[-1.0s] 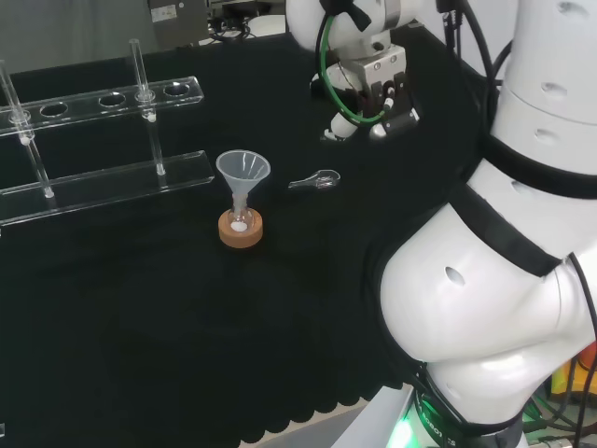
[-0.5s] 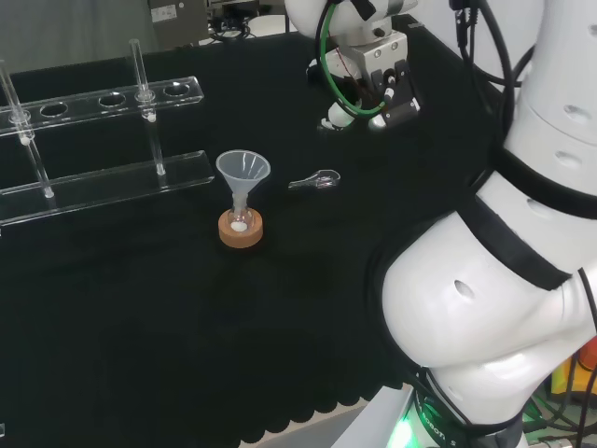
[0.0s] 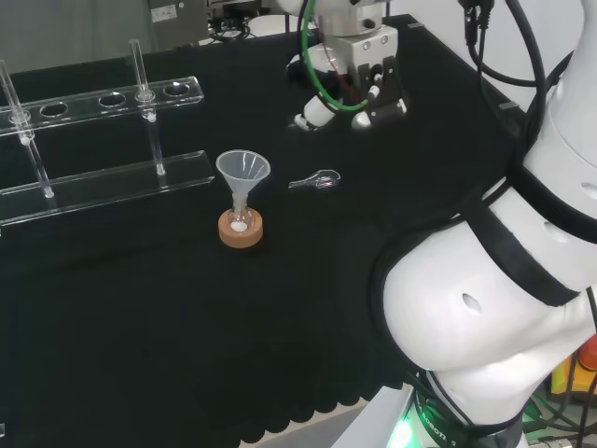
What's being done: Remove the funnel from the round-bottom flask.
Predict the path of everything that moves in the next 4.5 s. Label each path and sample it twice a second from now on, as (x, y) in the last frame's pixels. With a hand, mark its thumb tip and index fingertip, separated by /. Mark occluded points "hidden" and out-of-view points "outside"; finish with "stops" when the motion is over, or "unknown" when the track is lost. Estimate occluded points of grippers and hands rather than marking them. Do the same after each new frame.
translucent plastic funnel: (243, 174) (243, 174) (243, 174) (243, 174) (243, 174) (243, 174) (243, 174) (242, 174) (238, 172) (225, 159)
white and black five-fingered robot hand: (293, 128)/(291, 76) (257, 147)/(256, 92) (243, 164)/(239, 108) (232, 175)/(225, 118) (232, 185)/(223, 128) (233, 193)/(223, 135) (235, 197)/(224, 140) (237, 202)/(223, 148) (238, 202)/(223, 156) (229, 188)/(211, 145)

